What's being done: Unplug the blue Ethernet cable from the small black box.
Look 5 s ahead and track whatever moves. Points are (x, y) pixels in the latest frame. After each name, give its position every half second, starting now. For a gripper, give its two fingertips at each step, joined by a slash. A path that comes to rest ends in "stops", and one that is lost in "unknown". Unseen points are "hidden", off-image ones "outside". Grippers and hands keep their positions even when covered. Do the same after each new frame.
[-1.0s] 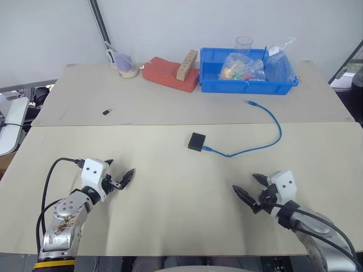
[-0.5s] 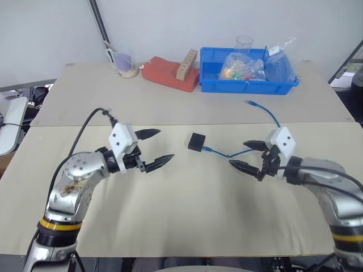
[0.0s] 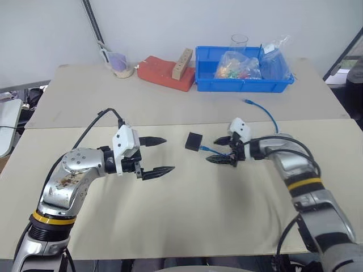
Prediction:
small black box: (193, 142) (192, 138) (191, 135) (186, 133) (181, 134) (183, 141) (185, 142) (187, 146) (177, 141) (164, 135) (150, 128)
blue Ethernet cable: (255, 138) (254, 135) (254, 133) (252, 131) (249, 131) (249, 135) (251, 137) (253, 140) (259, 143) (266, 146) (272, 148)
left gripper: (167, 141)/(175, 168) (168, 137)/(177, 158) (169, 134)/(179, 148) (176, 135)/(184, 143) (185, 137)/(188, 139) (187, 144)/(189, 147) (189, 145)/(192, 148) (190, 148)/(193, 151) (180, 143)/(183, 146) (168, 136)/(171, 140) (154, 129)/(158, 133)
right gripper: (213, 142)/(206, 159) (209, 139)/(205, 150) (206, 136)/(204, 142) (201, 134)/(200, 138) (196, 134)/(196, 139) (199, 129)/(196, 146) (200, 139)/(197, 152) (197, 150)/(197, 152) (205, 146)/(202, 155) (214, 140)/(208, 157) (213, 128)/(202, 150)

